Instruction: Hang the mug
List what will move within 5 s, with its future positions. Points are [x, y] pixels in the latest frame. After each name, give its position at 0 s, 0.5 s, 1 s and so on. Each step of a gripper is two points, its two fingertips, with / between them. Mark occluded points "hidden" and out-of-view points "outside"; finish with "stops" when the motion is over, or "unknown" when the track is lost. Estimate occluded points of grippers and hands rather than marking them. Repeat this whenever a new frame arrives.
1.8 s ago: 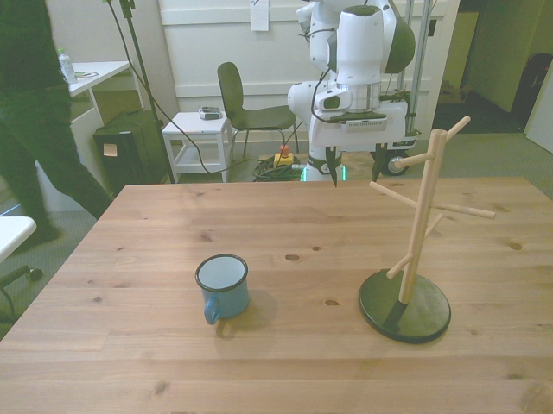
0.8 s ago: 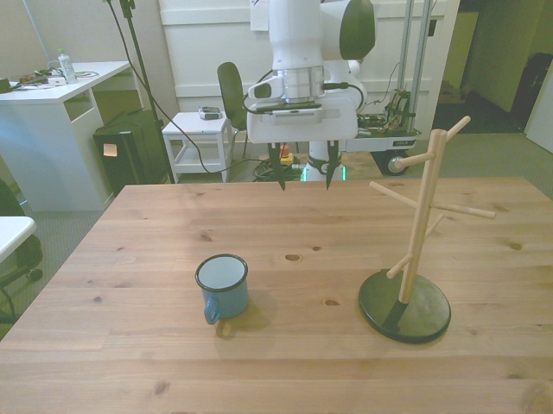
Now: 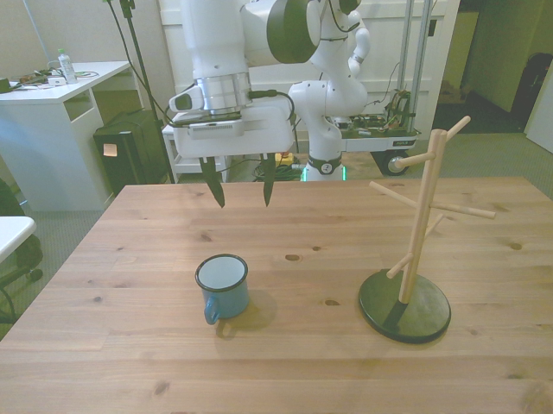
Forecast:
blue enamel mug: [222, 288] [222, 288] [222, 288] [222, 288] [225, 289] [226, 290] [226, 290] [226, 290] [226, 290] [232, 291] [235, 288]
gripper: [220, 204]/[261, 203] [199, 228]/[243, 228] [218, 255]/[264, 253] [221, 263]/[266, 263] [248, 278]/[293, 278] [241, 283]/[284, 284] [234, 286]/[274, 293] [239, 286]/[278, 294] [243, 287]/[269, 292] [251, 288]/[263, 291] [256, 283]/[258, 283]

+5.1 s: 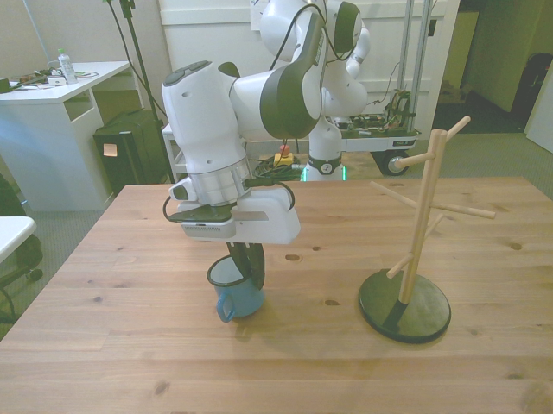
blue enamel mug: [236, 287] [249, 248] [262, 209] [278, 180] [298, 165] [317, 150] [331, 142] [335, 142] [334, 143] [337, 144] [353, 145]
gripper: [257, 282]/[258, 282] [266, 243]/[266, 243] [284, 207]/[284, 207] [295, 173]/[296, 173] [316, 150]/[316, 150] [338, 145]/[338, 145] [367, 140]/[367, 140] [374, 143]/[374, 143] [355, 138]/[355, 138] [365, 142]/[365, 142] [383, 143]/[383, 143]

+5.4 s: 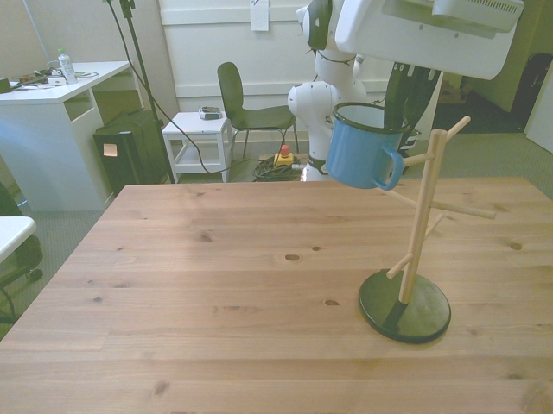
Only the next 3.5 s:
blue enamel mug: [366, 146] [383, 147] [398, 148] [398, 148] [389, 146] [393, 166] [401, 194] [400, 194]
gripper: [392, 144]/[392, 144] [406, 144]/[406, 144] [425, 147]/[425, 147] [423, 146]/[423, 146] [408, 147]/[408, 147] [400, 141]/[408, 142] [385, 139]/[411, 143] [332, 113]/[377, 118]

